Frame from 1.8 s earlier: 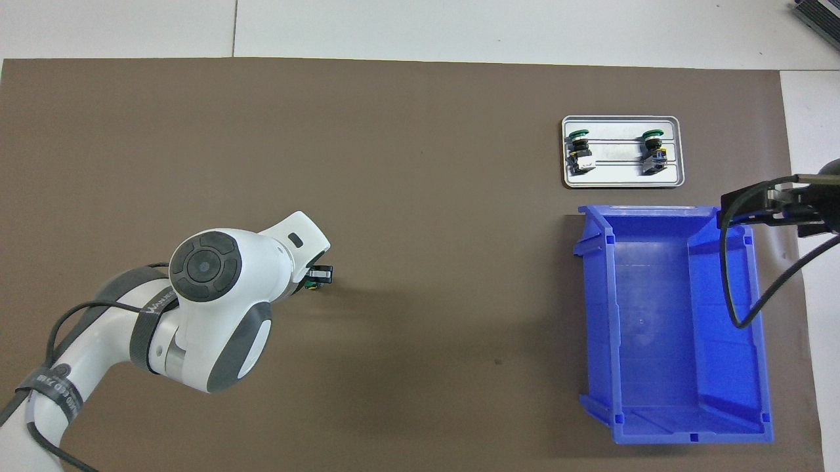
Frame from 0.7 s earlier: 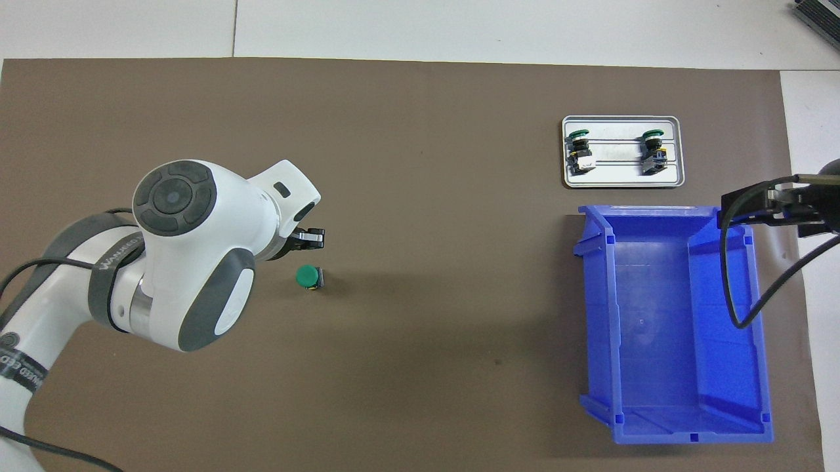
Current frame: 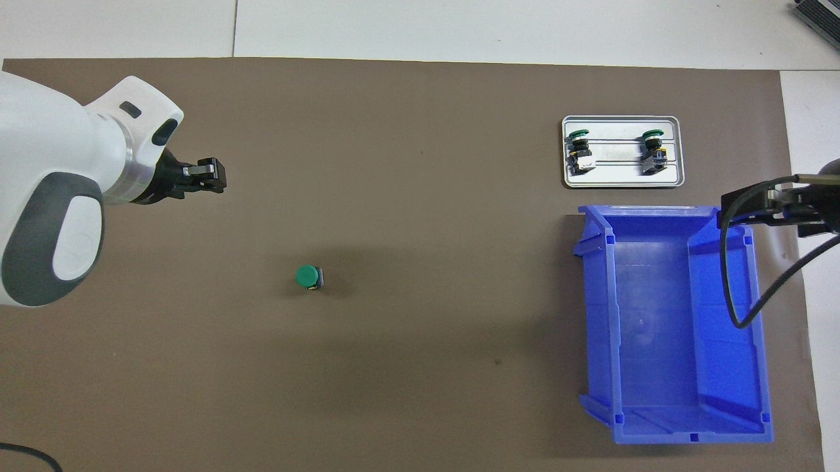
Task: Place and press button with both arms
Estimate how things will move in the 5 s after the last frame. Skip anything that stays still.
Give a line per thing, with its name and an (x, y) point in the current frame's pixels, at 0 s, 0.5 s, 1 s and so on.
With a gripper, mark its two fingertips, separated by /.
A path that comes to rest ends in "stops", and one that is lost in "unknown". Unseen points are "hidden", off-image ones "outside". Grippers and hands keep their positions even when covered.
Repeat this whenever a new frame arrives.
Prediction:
robot's left gripper: (215, 183)/(178, 189) (167, 195)/(104, 203) (150, 204)/(81, 211) (142, 205)/(70, 212) (133, 207)/(61, 214) (134, 207)/(62, 214) (132, 208)/(60, 210) stops
robot's right gripper: (799, 228)/(722, 221) (799, 228)/(722, 221) (798, 228)/(722, 221) (679, 221)/(610, 216) (544, 235)/(480, 227) (423, 253)/(367, 242) (378, 257)/(326, 249) (339, 269)/(291, 265) (333, 267)/(287, 267) (332, 273)/(297, 273) (320, 268)/(302, 269)

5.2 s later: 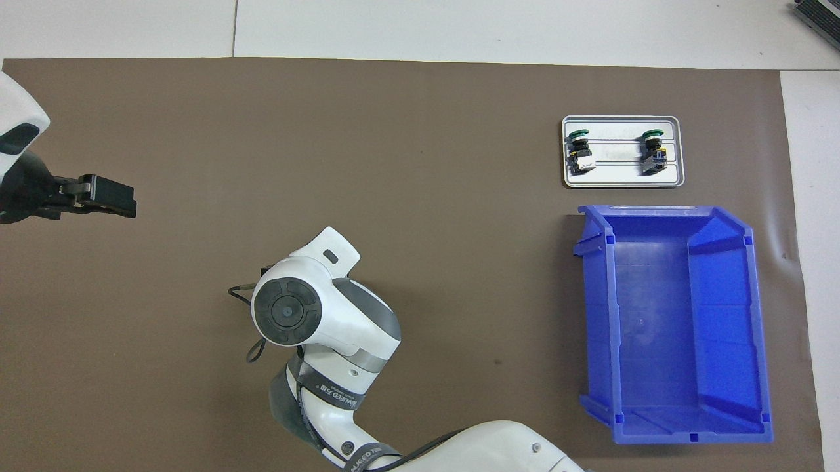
green push button: hidden hidden hidden (577, 256) (629, 246) (647, 240) (655, 236) (651, 242) stops
robot's right gripper: (320, 265)/(302, 266) (376, 240)/(355, 238) (500, 241)/(480, 235) (588, 248)/(567, 242) (645, 236)/(624, 232) (672, 233)/(652, 231) (660, 228)/(642, 227) (657, 231)/(639, 230) (668, 235)/(629, 233) (686, 228)/(637, 226) (736, 223)/(676, 217)

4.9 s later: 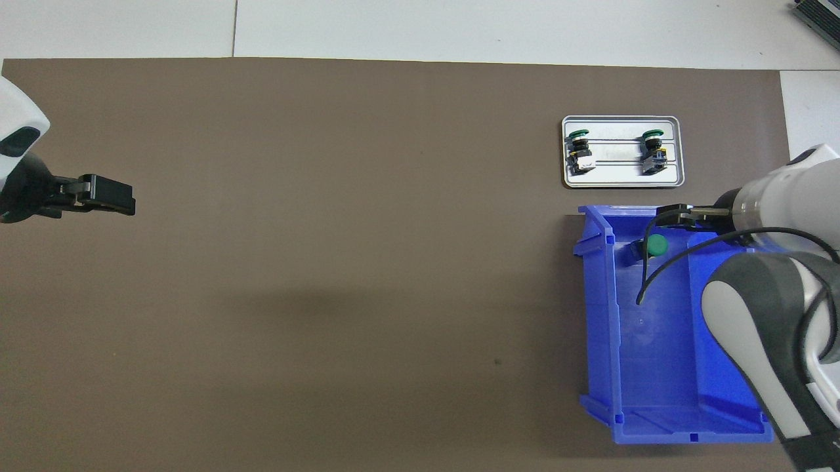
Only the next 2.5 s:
robot's right gripper: (718, 227)/(662, 222) (765, 212)/(699, 204) (807, 211)/(733, 201) (809, 216)/(733, 207) (804, 218)/(729, 210) (797, 220)/(722, 213)

